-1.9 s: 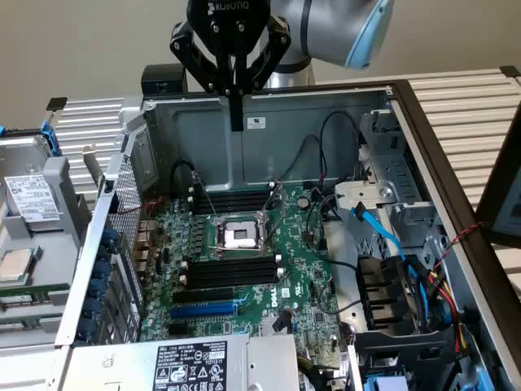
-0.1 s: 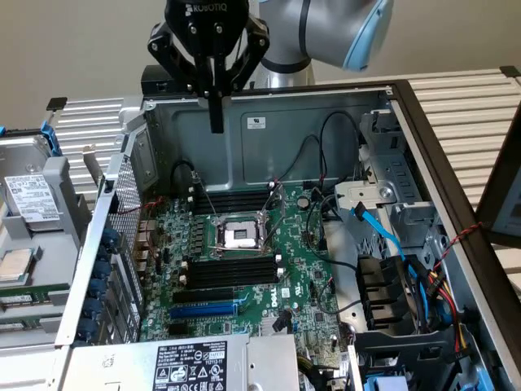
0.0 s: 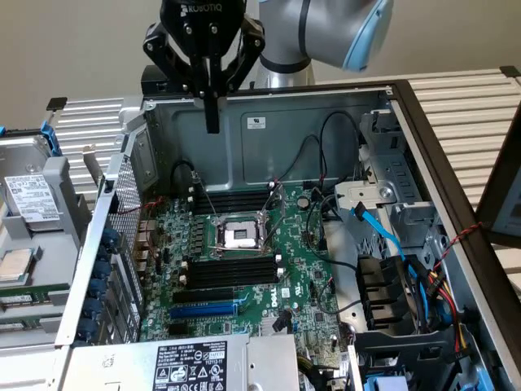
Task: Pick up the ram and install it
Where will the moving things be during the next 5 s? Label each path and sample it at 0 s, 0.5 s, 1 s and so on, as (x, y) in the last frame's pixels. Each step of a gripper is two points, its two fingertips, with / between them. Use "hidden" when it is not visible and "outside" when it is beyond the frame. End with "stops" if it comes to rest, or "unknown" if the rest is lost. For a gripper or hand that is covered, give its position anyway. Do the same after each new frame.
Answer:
black robot gripper: (210, 134)/(217, 134) (190, 135)/(196, 135) (168, 138)/(175, 138) (147, 142)/(153, 142) (128, 145)/(134, 145) (109, 149)/(115, 149) (90, 153)/(97, 153) (71, 156)/(78, 156) (52, 160)/(59, 160) (37, 163)/(44, 163) outside

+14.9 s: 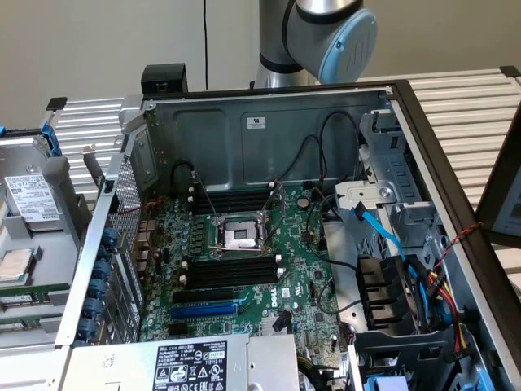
black robot gripper: outside outside outside outside outside outside (0, 238)/(3, 229) (0, 254)/(4, 242) (1, 272)/(5, 259) (7, 286)/(12, 272) (18, 290)/(24, 277)

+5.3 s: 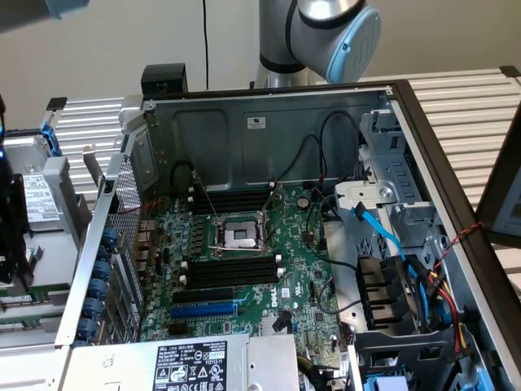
black robot gripper: (24, 292)/(29, 279) (23, 297)/(27, 283) (19, 304)/(24, 290) (25, 310)/(30, 297) (30, 316)/(34, 302) (31, 319)/(35, 305) (32, 322)/(36, 308) (33, 324)/(36, 310) stops

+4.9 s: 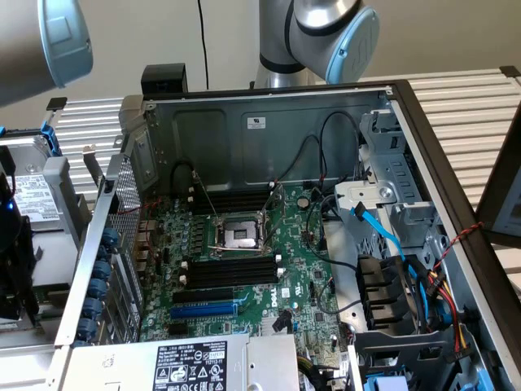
green RAM stick: (23, 324) (23, 324) (23, 324) (23, 324) (23, 324) (23, 324) (23, 324) (23, 322) (21, 314) (19, 301) (16, 287)
black robot gripper: (33, 327)/(36, 313) (33, 325)/(35, 314) (33, 323)/(35, 316) (33, 322)/(35, 317) (33, 322)/(35, 317) (33, 321)/(35, 317) (33, 321)/(34, 318) (33, 319)/(34, 316) (29, 311)/(29, 308) (22, 299)/(23, 295) (14, 285)/(15, 281)

